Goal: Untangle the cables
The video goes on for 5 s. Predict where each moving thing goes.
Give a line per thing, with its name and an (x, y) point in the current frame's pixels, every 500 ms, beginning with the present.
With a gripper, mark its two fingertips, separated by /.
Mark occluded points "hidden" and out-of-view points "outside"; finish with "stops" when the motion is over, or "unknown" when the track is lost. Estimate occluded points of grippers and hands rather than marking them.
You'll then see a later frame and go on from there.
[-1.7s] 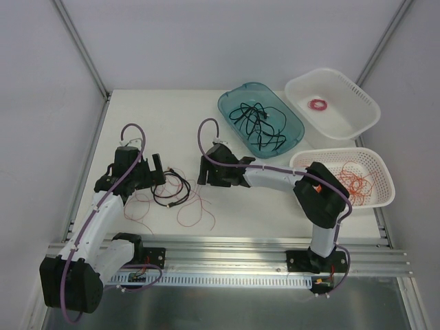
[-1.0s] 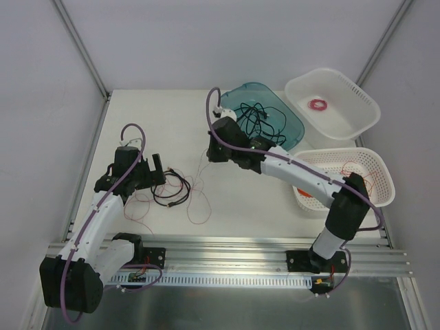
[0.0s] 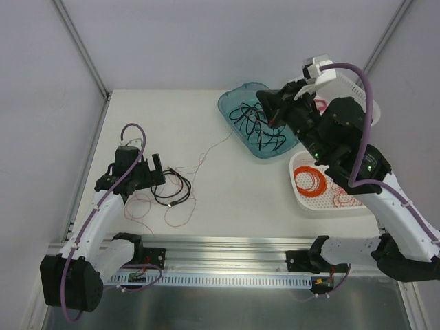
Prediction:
thin pink wire: (214, 153) (220, 181) (221, 188) (220, 188) (220, 188) (222, 183) (233, 152) (240, 135) (246, 119) (231, 162) (231, 179)
robot's left gripper: (140, 182)/(164, 177) (140, 182)/(164, 177) (141, 182)/(164, 177) (142, 182)/(165, 178) (142, 182)/(165, 178) (142, 182)/(165, 178) (142, 182)/(165, 178) (142, 182)/(165, 178) (152, 179)/(174, 176) (183, 180)/(203, 187) (183, 182)/(203, 182)
robot's right gripper: (259, 91)/(259, 91) (263, 165)/(264, 165) (239, 188)/(256, 181) (229, 184)/(241, 180) (233, 196)/(238, 195) (243, 188)/(243, 188) (277, 105)/(277, 105) (289, 75)/(289, 75) (316, 43)/(316, 43) (263, 125)/(263, 125) (270, 175)/(270, 175)

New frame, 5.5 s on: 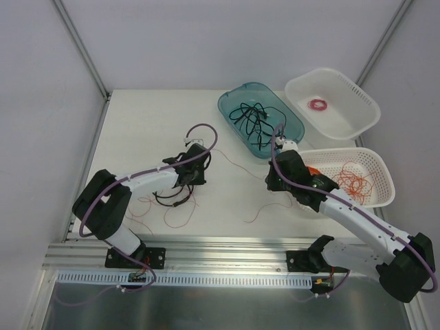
black USB cable: (173, 188) (195, 179) (207, 181) stops
thin pink wire: (234, 180) (244, 176) (253, 172) (259, 190) (261, 196) (261, 192) (261, 192) (261, 192) (261, 191) (266, 164) (288, 115)
thin pink wire: (163, 203) (171, 206) (177, 206) stops
thin pink wire: (147, 206) (158, 208) (165, 207) stops
robot's left gripper: (199, 180)/(202, 180) (230, 133)/(231, 133) (225, 107)/(226, 107) (249, 162)/(250, 162) (238, 189)/(251, 190) (196, 172)/(217, 169) (159, 163)/(183, 160) (148, 164)/(173, 164) (142, 163)/(167, 162) stops
robot's right gripper: (267, 179)/(267, 179) (269, 176)/(269, 176) (275, 172)/(275, 172) (273, 180)/(273, 180) (263, 185)/(263, 185) (249, 192)/(255, 191) (248, 194)/(267, 193) (252, 194)/(265, 194) (259, 193)/(259, 193) (261, 150)/(261, 150) (306, 71)/(306, 71)

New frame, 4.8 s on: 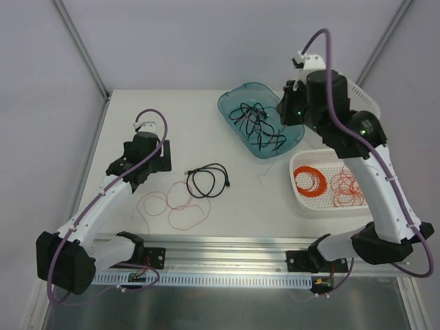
thin pink wire: (271, 136) (307, 91) (339, 60) (337, 101) (330, 122) stops
thin pink wire: (177, 206) (177, 206) (177, 206) (177, 206) (177, 206) (177, 206) (177, 206) (178, 206) (174, 189) (160, 144) (179, 142)
robot's left gripper: (140, 162)/(165, 161) (140, 162)/(165, 161) (142, 164)/(166, 164) (143, 165)/(168, 165) (143, 164)/(168, 164) (154, 169)/(178, 169) (167, 182)/(180, 182) (177, 185)/(177, 185) (167, 168)/(167, 169) (129, 101)/(129, 101) (152, 93)/(152, 93)
robot's right gripper: (279, 107)/(279, 107) (340, 38)/(340, 38) (365, 29)/(365, 29) (348, 84)/(348, 84) (337, 96)/(353, 104) (267, 139)/(289, 141) (243, 189)/(265, 183) (245, 189)/(267, 183) (246, 188)/(269, 182) (249, 189)/(271, 183) (242, 193)/(260, 183)

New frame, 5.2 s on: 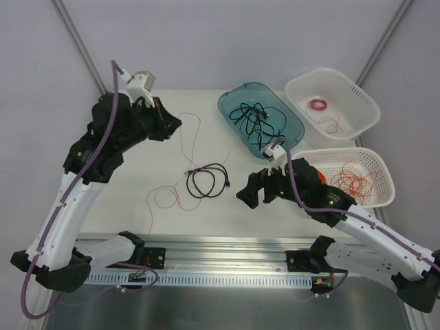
thin pink wire: (201, 158) (209, 166) (212, 169) (212, 170) (214, 173) (230, 176) (322, 103) (336, 107) (335, 115) hidden hidden
robot's left gripper: (181, 121)/(181, 121) (210, 154)/(210, 154) (211, 153)/(212, 153) (211, 151)/(211, 151) (203, 147)/(209, 147) (173, 141)/(200, 142) (152, 163)/(177, 164) (146, 163)/(172, 165) (144, 163)/(170, 165) (146, 164)/(172, 166) (155, 174)/(179, 174)
robot's right gripper: (237, 194)/(254, 182) (225, 194)/(242, 180) (212, 202)/(226, 186) (212, 196)/(221, 186) (221, 188)/(221, 188) (245, 157)/(245, 157) (319, 86)/(319, 86) (349, 61)/(349, 61) (354, 87)/(354, 87) (331, 100)/(353, 111) (279, 152)/(303, 155)

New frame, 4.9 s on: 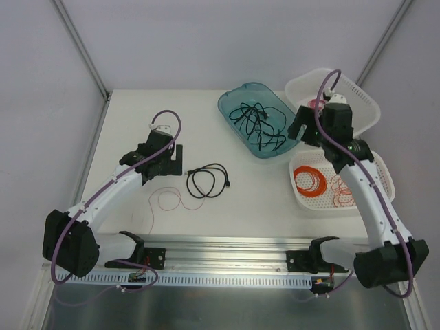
thin pink wire: (175, 204) (175, 204) (175, 204) (175, 204) (174, 204) (174, 185) (188, 183) (207, 189) (212, 196) (214, 197) (221, 195)
robot's left gripper: (153, 168)/(178, 169) (158, 190)/(180, 185) (165, 196)/(181, 188) (169, 196)/(180, 190) (175, 191)/(176, 191) (165, 168)/(166, 168) (190, 162)/(190, 162) (212, 176)/(212, 176) (222, 183)/(222, 184) (226, 184)/(226, 185) (228, 182)/(229, 185)
robot's right gripper: (291, 129)/(314, 135) (264, 189)/(286, 187) (262, 198)/(283, 195) (262, 199)/(283, 196) (262, 198)/(283, 195) (259, 198)/(280, 194) (242, 193)/(260, 186) (228, 177)/(244, 172) (218, 165)/(235, 169) (219, 170)/(227, 172) (225, 171)/(225, 171)

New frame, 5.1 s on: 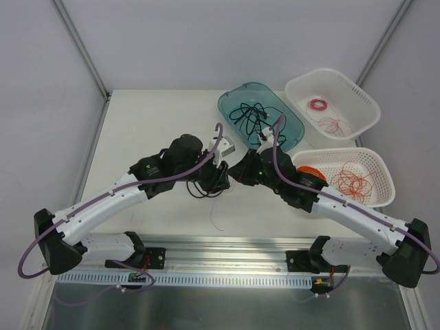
black USB cable: (208, 181) (208, 181) (208, 181) (208, 181) (208, 181) (208, 181) (208, 181) (208, 181) (208, 182) (209, 183) (223, 149)
thin pink wire: (222, 195) (268, 157) (317, 120) (332, 120) (330, 125) hidden (330, 125) stops
robot's left gripper: (226, 180)/(230, 186) (206, 160)/(225, 175) (157, 160)/(181, 161) (151, 162)/(175, 162) (148, 163)/(173, 163) (142, 162)/(167, 160) (141, 162)/(166, 160) (138, 163)/(163, 159) stops
robot's right gripper: (228, 171)/(228, 171) (263, 135)/(263, 135) (338, 86)/(338, 86) (357, 74)/(357, 74) (339, 95)/(360, 102) (268, 125)/(292, 126) (224, 177)/(244, 171) (221, 179)/(238, 174) (225, 176)/(229, 174) (228, 175)/(228, 175) (232, 145)/(232, 145)

